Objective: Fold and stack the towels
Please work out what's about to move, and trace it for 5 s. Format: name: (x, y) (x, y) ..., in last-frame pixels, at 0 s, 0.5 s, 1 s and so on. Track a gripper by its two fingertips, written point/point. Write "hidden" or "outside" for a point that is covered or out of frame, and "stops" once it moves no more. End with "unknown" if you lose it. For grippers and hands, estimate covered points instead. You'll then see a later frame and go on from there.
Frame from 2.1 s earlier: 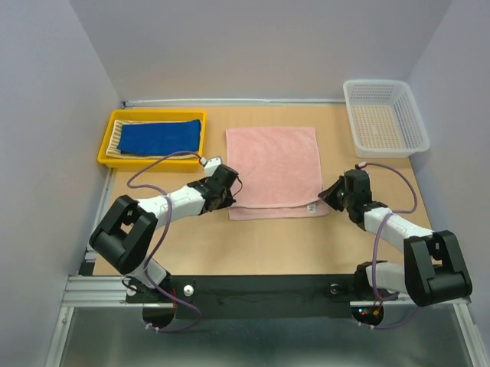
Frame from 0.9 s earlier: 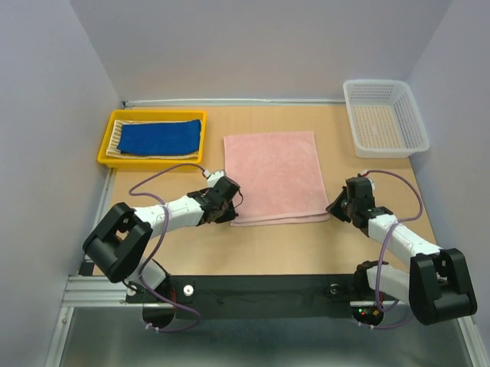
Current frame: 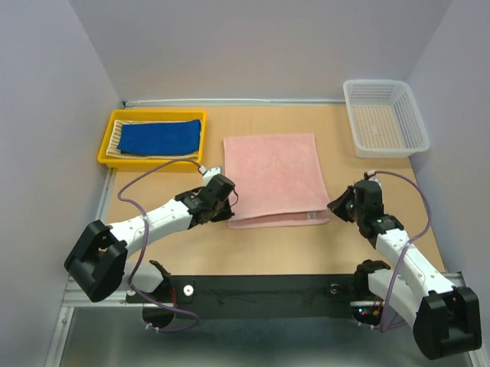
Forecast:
pink towel: (275, 182) (275, 187) (276, 187) (275, 192) (275, 193) (275, 193) (274, 194) (274, 193) (274, 189) stops
robot's left gripper: (229, 213)/(229, 213) (232, 224)/(232, 224) (236, 184)/(236, 184) (229, 232)/(229, 232) (229, 230)/(229, 230) (217, 231)/(233, 228) (232, 232)/(248, 231) (238, 224)/(252, 224) (233, 212)/(248, 211) (219, 222)/(235, 219) (218, 224)/(235, 221)
robot's right gripper: (330, 204)/(330, 204) (330, 219)/(330, 219) (336, 171)/(336, 171) (329, 225)/(329, 225) (326, 224)/(332, 228) (324, 205)/(334, 210) (322, 213)/(330, 216) (323, 216)/(330, 218) (319, 210)/(324, 212) (320, 223)/(323, 225) (317, 228)/(321, 230)

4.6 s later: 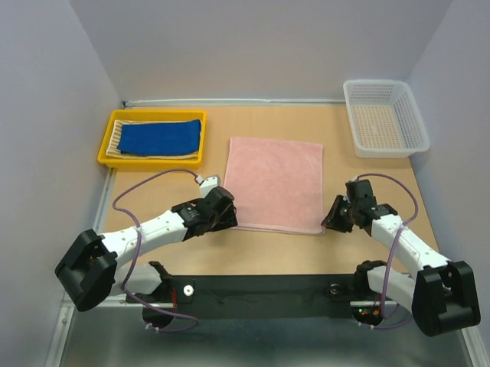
robot's left gripper: (218, 223)/(235, 220) (218, 224)/(235, 221) (218, 224)/(235, 221) (217, 224)/(232, 221) (216, 225)/(231, 222) (220, 224)/(231, 221) (223, 225)/(229, 224) (228, 224)/(228, 224) (230, 222)/(230, 222) (229, 232)/(229, 232) (227, 224)/(239, 222)
robot's right gripper: (320, 224)/(323, 226) (317, 228)/(321, 230) (317, 230)/(319, 231) (324, 218)/(324, 218) (327, 211)/(327, 211) (329, 209)/(329, 209) (331, 223)/(331, 223) (331, 223)/(331, 223) (331, 222)/(332, 222) (334, 224)/(335, 225) (326, 204)/(335, 208)

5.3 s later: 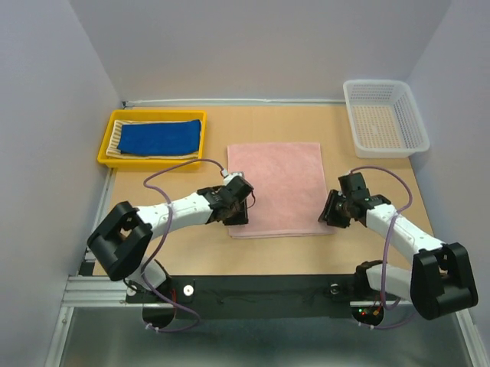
pink towel: (279, 190) (276, 201) (272, 205) stops
robot's left gripper: (239, 222)/(246, 221) (238, 236)/(244, 236) (225, 188)/(243, 184) (240, 165)/(249, 162) (233, 163)/(242, 159) (218, 144)/(239, 145) (212, 146)/(233, 154) (216, 150)/(234, 160) (220, 151)/(232, 157) (221, 157)/(227, 160) (222, 158)/(225, 160)
robot's right gripper: (318, 220)/(325, 223) (312, 230)/(322, 236) (294, 171)/(307, 179) (273, 153)/(283, 160) (306, 147)/(316, 154) (310, 143)/(319, 141) (306, 156)/(311, 154) stops

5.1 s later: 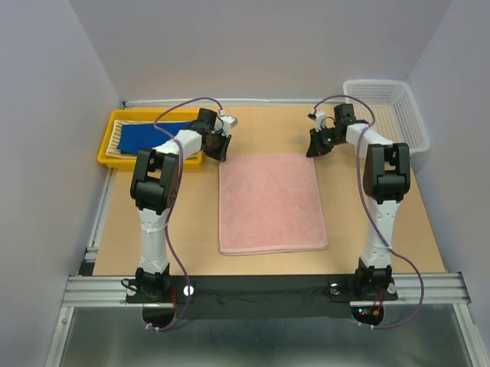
pink towel: (271, 204) (272, 201) (272, 196) (271, 186) (270, 187) (271, 198) (271, 201) stops
robot's left gripper: (222, 159)/(225, 160) (224, 159)/(224, 159) (226, 149)/(226, 149) (224, 131)/(224, 131) (221, 155)/(221, 155) (220, 180)/(220, 180) (218, 194)/(218, 194) (219, 205)/(219, 205) stops
robot's right gripper: (309, 156)/(309, 156) (310, 155)/(310, 155) (313, 149)/(313, 149) (318, 132)/(318, 132) (319, 152)/(319, 152) (321, 173)/(321, 173) (322, 185)/(322, 185) (322, 190)/(322, 190) (321, 194)/(321, 194) (321, 198)/(321, 198) (323, 200)/(323, 200)

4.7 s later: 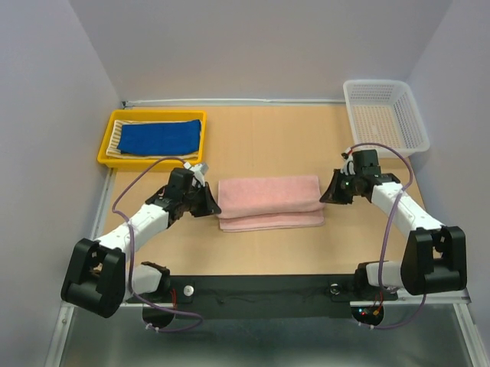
pink towel: (270, 203) (270, 206) (271, 207) (272, 207) (277, 204) (284, 199) stops
robot's left gripper: (219, 210)/(219, 210) (219, 211)/(219, 211) (216, 222)/(227, 219) (227, 204)/(236, 202) (234, 235)/(237, 234) (232, 220)/(242, 217) (194, 195)/(214, 190) (184, 191)/(206, 187) stops
robot's right gripper: (322, 200)/(322, 200) (323, 208)/(323, 208) (318, 212)/(326, 216) (314, 200)/(319, 202) (313, 224)/(317, 227) (332, 203)/(337, 207) (281, 202)/(297, 197) (248, 239)/(259, 224) (246, 235)/(254, 219) (243, 231)/(251, 218) (246, 226)/(247, 225)

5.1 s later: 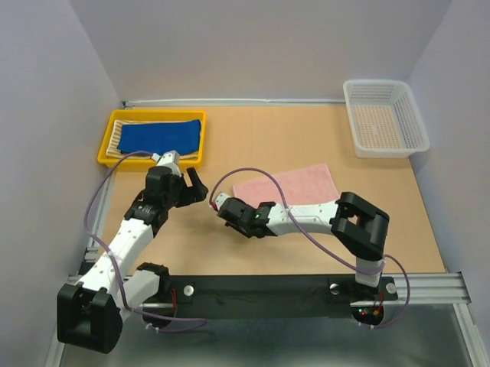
robot's left gripper: (186, 194)/(207, 190) (211, 203)/(228, 194) (217, 206)/(235, 196) (193, 193)/(214, 185) (187, 194)/(210, 188) (185, 193)/(208, 187) (185, 192)/(208, 186) (187, 193)/(210, 187) (203, 205)/(223, 196) (224, 210)/(241, 199) (234, 215)/(250, 204)
robot's right gripper: (246, 226)/(247, 225) (250, 221)/(251, 220) (249, 223)/(254, 218) (245, 233)/(255, 219) (249, 236)/(257, 221) (255, 233)/(261, 218) (257, 235)/(262, 220) (258, 230)/(260, 226) (257, 229)/(258, 227) (255, 229)/(256, 228) (250, 225)/(251, 224)

